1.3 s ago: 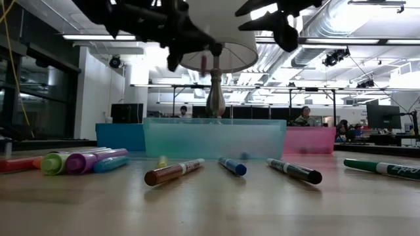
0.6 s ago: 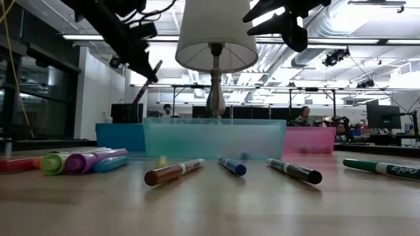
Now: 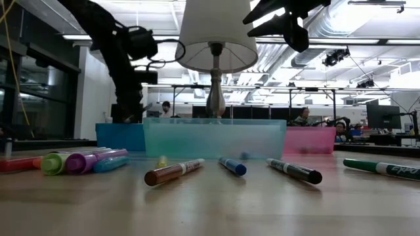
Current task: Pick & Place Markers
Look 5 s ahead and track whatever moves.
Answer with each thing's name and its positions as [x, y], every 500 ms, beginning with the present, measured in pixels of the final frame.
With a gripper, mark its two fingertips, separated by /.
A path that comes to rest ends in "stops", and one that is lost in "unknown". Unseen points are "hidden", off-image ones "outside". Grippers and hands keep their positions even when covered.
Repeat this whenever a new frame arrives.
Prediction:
orange highlighter: [62, 160] [62, 160] [62, 160] [62, 160] [62, 160] [62, 160] [62, 160] [62, 160] [62, 160] [58, 160] [53, 159]
robot's left gripper: [142, 117]/[142, 118] [140, 119]/[140, 121] [132, 118]/[131, 121] [122, 110]/[122, 111] [106, 92]/[109, 89] [89, 76]/[94, 72] [67, 87]/[76, 84] [55, 127]/[67, 127] [62, 135]/[74, 136] [68, 154]/[81, 154] [67, 154]/[79, 154]
robot's right gripper: [243, 24]/[247, 34] [243, 26]/[248, 35] [243, 26]/[248, 35] [243, 26]/[248, 35] [244, 26]/[248, 36] [249, 32]/[253, 41] [261, 43]/[264, 53] stops

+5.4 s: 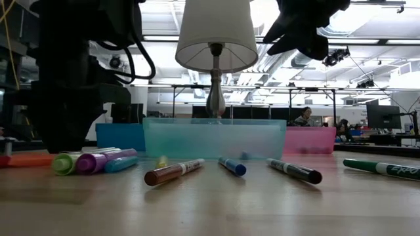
red marker: [30, 160] [31, 160] [33, 160] [34, 160] [34, 160] [33, 160] [37, 141] [52, 114] [105, 101] [133, 96] [141, 104]
orange highlighter: [50, 159] [55, 160] [60, 160] [64, 160] stops
robot's left gripper: [57, 169]/[70, 170] [48, 172]/[59, 174] [36, 173]/[55, 175] [6, 177]/[26, 180] [3, 178]/[13, 180] [9, 178]/[11, 179] [23, 140]/[25, 141] [64, 117]/[65, 118] [110, 104]/[111, 104] [136, 97]/[135, 98] [142, 103]/[141, 104]
robot's right gripper: [265, 43]/[268, 52] [272, 44]/[275, 54] [274, 42]/[277, 52] [275, 44]/[278, 53] [276, 46]/[279, 55] [277, 48]/[281, 57] [278, 49]/[281, 57] [277, 49]/[281, 58] [277, 49]/[281, 58] [275, 50]/[280, 59] [273, 51]/[279, 59]

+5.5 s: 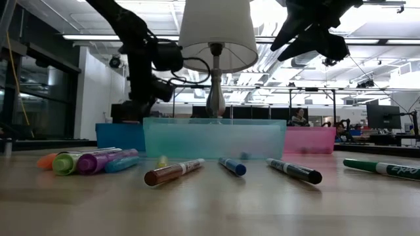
robot's left gripper: [147, 125]/[146, 126] [143, 124]/[140, 128] [119, 114]/[116, 119] [94, 83]/[96, 85] [73, 69]/[80, 67] [28, 124]/[39, 117] [21, 140]/[42, 130] [38, 167]/[63, 158] [52, 156]/[74, 147] [48, 161]/[70, 153] [48, 171]/[70, 164]
robot's right gripper: [272, 51]/[278, 59] [273, 51]/[279, 59] [274, 52]/[279, 60] [276, 50]/[281, 59] [279, 46]/[286, 56] [287, 46]/[294, 57] [295, 45]/[300, 56] [315, 44]/[316, 56] [347, 50]/[344, 62] [344, 51]/[342, 62] [342, 52]/[340, 62]

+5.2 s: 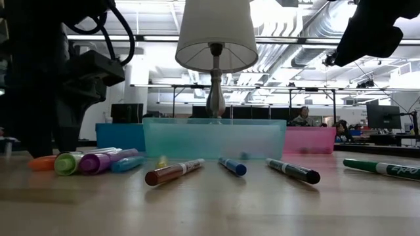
orange highlighter: [62, 161] [61, 161] [59, 161] [58, 161] [58, 162] [57, 162] [50, 159] [87, 119] [166, 76] [197, 94] [208, 114]
lime green highlighter: [82, 161] [85, 161] [89, 161] [93, 161] [97, 161] [96, 161] [92, 161] stops
purple highlighter: [108, 161] [111, 161] [114, 161] [118, 161] [124, 161] [123, 161] [119, 161] stops
light blue highlighter: [128, 164] [129, 164] [131, 164] [135, 164] [141, 164] stops
robot's left gripper: [40, 173]/[62, 167] [31, 179]/[53, 183] [42, 184]/[60, 192] [49, 187]/[63, 194] [58, 191]/[63, 194] [67, 177]/[71, 178] [62, 168]/[66, 169] [84, 127]/[89, 127] [176, 75]/[180, 73] [204, 92]/[208, 89] [213, 119]/[217, 117]
robot's right gripper: [342, 52]/[340, 62] [340, 54]/[338, 64] [348, 53]/[345, 63] [352, 53]/[349, 64] [352, 53]/[349, 64] [352, 54]/[349, 64] [350, 54]/[347, 64] [351, 55]/[348, 65] [348, 58]/[346, 67] [348, 59]/[346, 68] [350, 61]/[349, 70]

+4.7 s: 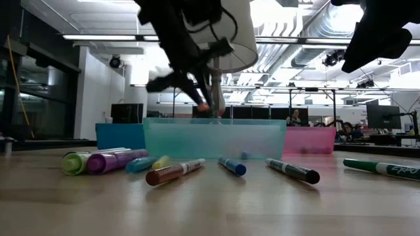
orange highlighter: [204, 107] [211, 118] [224, 154] stops
green Expo marker: [391, 169] [391, 169] [391, 169] [391, 169] [391, 169] [391, 169] [391, 169] [391, 169] [391, 169] [393, 169] [400, 170]
robot's left gripper: [210, 108]/[214, 106] [212, 120]/[218, 117] [215, 110]/[235, 99] [209, 60]/[225, 51] [158, 28]/[169, 19] [129, 18]/[134, 4] stops
robot's right gripper: [349, 60]/[347, 69] [351, 61]/[349, 70] [367, 68]/[366, 77] [406, 85]/[411, 92] [418, 107]/outside outside [413, 157]/outside [413, 197]/outside [402, 195]/outside [392, 192]/[416, 194] [406, 194]/[417, 194]

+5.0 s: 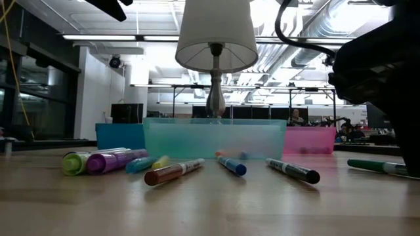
green Expo marker: [400, 170] [402, 170] [384, 131] [354, 74] [308, 5] hidden hidden hidden hidden hidden hidden
robot's left gripper: [126, 19]/[133, 4] [126, 19]/[133, 4] [128, 17]/[136, 0] [149, 19]/outside [204, 0]/outside outside outside outside outside outside outside
robot's right gripper: [406, 194]/[417, 194] outside [390, 149]/[392, 149] [340, 79]/[341, 81] outside outside outside outside outside outside outside

